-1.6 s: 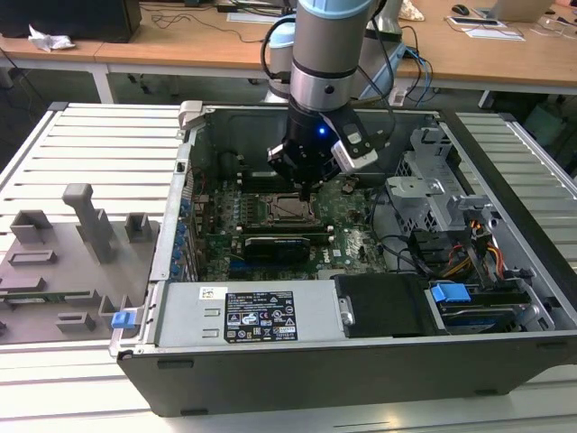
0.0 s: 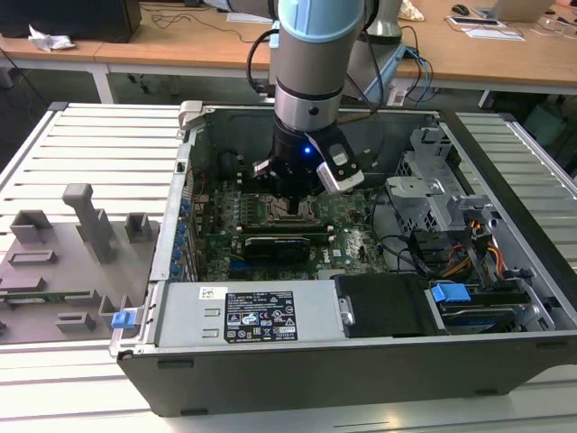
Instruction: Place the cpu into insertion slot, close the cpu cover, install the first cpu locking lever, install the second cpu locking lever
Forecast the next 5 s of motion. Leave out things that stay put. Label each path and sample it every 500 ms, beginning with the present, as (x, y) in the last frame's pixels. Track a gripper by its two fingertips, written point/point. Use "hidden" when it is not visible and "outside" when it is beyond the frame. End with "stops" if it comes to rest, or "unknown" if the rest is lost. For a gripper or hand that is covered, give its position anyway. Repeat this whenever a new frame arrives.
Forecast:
metal CPU locking lever: (305, 214) (300, 216) (298, 219) (295, 221) stops
gripper: (293, 211)/(293, 211) (284, 214)/(283, 214) (281, 218)/(280, 218) (273, 222)/(273, 222) (270, 223)/(269, 223) (268, 224)/(268, 224) stops

